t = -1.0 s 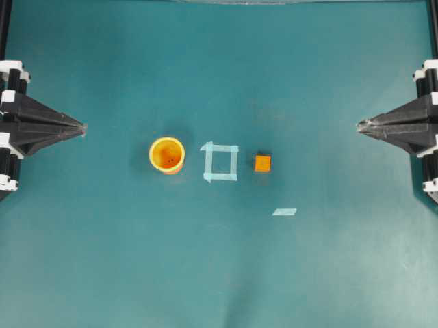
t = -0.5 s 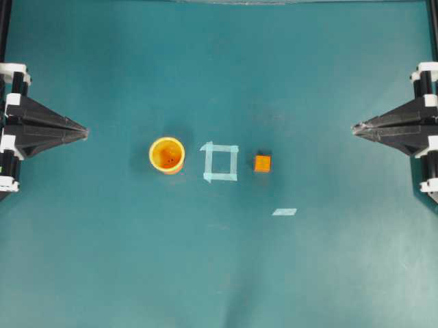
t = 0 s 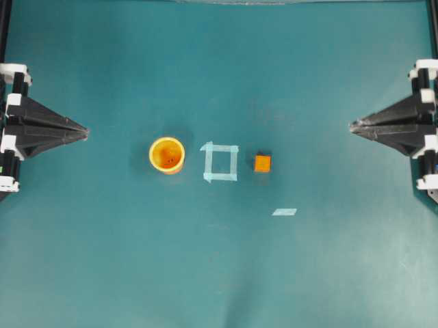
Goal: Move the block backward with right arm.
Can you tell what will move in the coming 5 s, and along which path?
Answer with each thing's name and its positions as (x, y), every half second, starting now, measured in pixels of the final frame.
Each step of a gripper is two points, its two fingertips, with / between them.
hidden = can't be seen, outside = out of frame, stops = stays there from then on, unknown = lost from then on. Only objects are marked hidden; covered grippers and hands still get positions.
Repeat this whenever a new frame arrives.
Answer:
orange block: (262, 163) (262, 163) (262, 163) (262, 163) (264, 163) (268, 163) (269, 164) (270, 160) (272, 154) (270, 136) (265, 91)
robot's right gripper: (358, 140)/(356, 112) (312, 148)/(312, 104) (264, 163)/(265, 124) (255, 170)/(257, 134) (255, 180)/(258, 146) (256, 182)/(259, 145) (262, 182)/(265, 146) (264, 177)/(266, 148) (266, 170)/(269, 138) (261, 164)/(265, 132) (252, 104)/(263, 76)

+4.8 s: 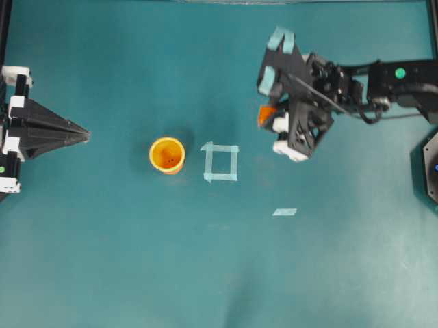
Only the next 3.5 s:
orange block: (268, 116) (261, 61) (271, 6) hidden hidden hidden hidden hidden
robot's right gripper: (257, 131)/(265, 101) (248, 71)/(262, 45) (258, 15)/outside (258, 2)/outside stops

